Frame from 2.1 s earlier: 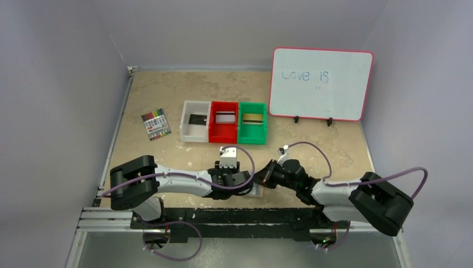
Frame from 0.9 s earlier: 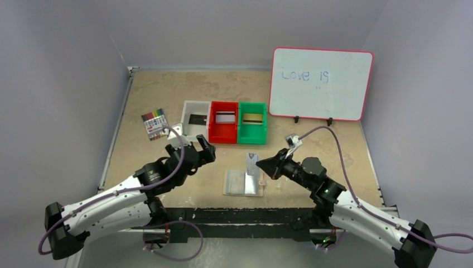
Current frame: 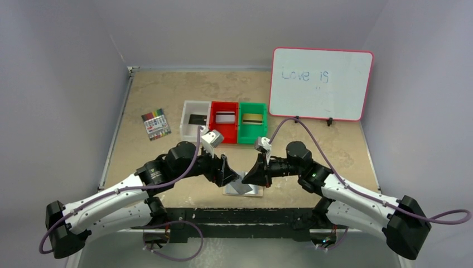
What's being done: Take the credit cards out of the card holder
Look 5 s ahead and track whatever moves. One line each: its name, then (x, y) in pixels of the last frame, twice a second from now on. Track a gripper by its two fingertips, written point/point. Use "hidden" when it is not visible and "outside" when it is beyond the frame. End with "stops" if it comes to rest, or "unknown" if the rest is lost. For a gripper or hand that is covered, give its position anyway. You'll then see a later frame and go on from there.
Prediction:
silver credit card: (240, 184) (239, 187) (239, 187) (239, 186) (238, 185) (235, 183) (235, 183) (235, 162) (234, 129) hidden hidden
robot's left gripper: (227, 166)/(238, 175) (235, 179)/(237, 181) (237, 179)/(237, 179) (236, 177)/(236, 177) (235, 179)/(235, 179) (233, 176)/(233, 176) (231, 175)/(231, 175) (190, 148)/(209, 148) (152, 144)/(174, 136) (145, 144)/(167, 135) (147, 144)/(169, 135)
robot's right gripper: (242, 181)/(242, 181) (241, 184)/(241, 184) (241, 185)/(240, 176) (238, 184)/(237, 175) (238, 185)/(236, 180) (236, 183)/(236, 182) (234, 181)/(234, 181) (235, 162)/(235, 162) (235, 115)/(235, 115) (224, 109)/(224, 109) (223, 111)/(223, 111)

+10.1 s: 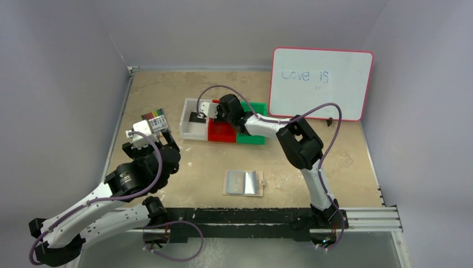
robot's right gripper: (224, 108)/(224, 108) (225, 104)/(225, 104) (224, 105)/(224, 105) (224, 110)/(225, 108) (219, 110)/(220, 106) (220, 113)/(221, 108) (223, 110)/(223, 110) (224, 106)/(224, 106) (222, 113)/(222, 111) (216, 108)/(217, 107) (217, 115)/(217, 115)

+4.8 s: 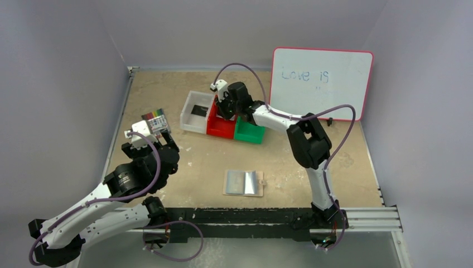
silver credit card: (225, 114) hidden hidden hidden hidden (230, 123) stops
joined white, red and green bins: (224, 117) (224, 117) (226, 115) (228, 121) (230, 127) stops
black credit card: (200, 110) (200, 110) (202, 108) (202, 117) (202, 126) (202, 130) stops
robot's left gripper: (146, 144)/(167, 135) (146, 144)/(168, 135) (146, 144)/(168, 135) (146, 144)/(168, 135) (146, 144)/(168, 135) (148, 144)/(170, 136) (168, 153)/(187, 145) (177, 159)/(195, 150) (171, 159)/(188, 149) stops
robot's right gripper: (217, 112)/(217, 112) (219, 118)/(219, 118) (223, 114)/(224, 113) (222, 123)/(223, 122) (226, 137)/(226, 136) (229, 123)/(240, 113) (246, 162)/(258, 161) (225, 178)/(239, 176) (232, 184)/(246, 181) (229, 184)/(242, 182) (232, 184)/(240, 182)

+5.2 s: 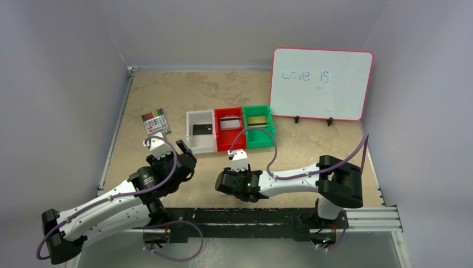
robot's left gripper: (172, 159)/(189, 150) (172, 159)/(188, 149) (171, 159)/(188, 149) (173, 159)/(190, 149) (179, 157)/(197, 149) (184, 157)/(202, 150) (192, 158)/(210, 152) (198, 159)/(214, 154) (212, 166)/(227, 162) (222, 178)/(233, 177) (229, 179)/(238, 179)
robot's right gripper: (231, 183)/(241, 181) (226, 183)/(238, 181) (229, 182)/(233, 182) (236, 180)/(238, 180) (246, 181)/(251, 181) (262, 181)/(269, 182) (250, 174)/(257, 175) (245, 174)/(252, 175) (247, 171)/(253, 172) (244, 178)/(250, 179) (247, 180)/(251, 181)

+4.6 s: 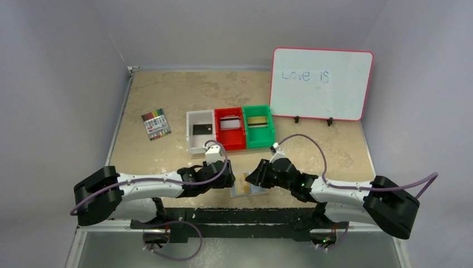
robot's left gripper: (224, 178)/(234, 177) (230, 180)/(238, 180) (233, 180)/(237, 181) (235, 179)/(237, 179) (236, 179)/(236, 179) (235, 179)/(235, 179) (234, 178)/(238, 179) stops
robot's right gripper: (246, 179)/(251, 180) (247, 180)/(251, 181) (247, 182)/(249, 182) (247, 181)/(248, 182) (248, 182)/(248, 182) (252, 181)/(252, 181) stops

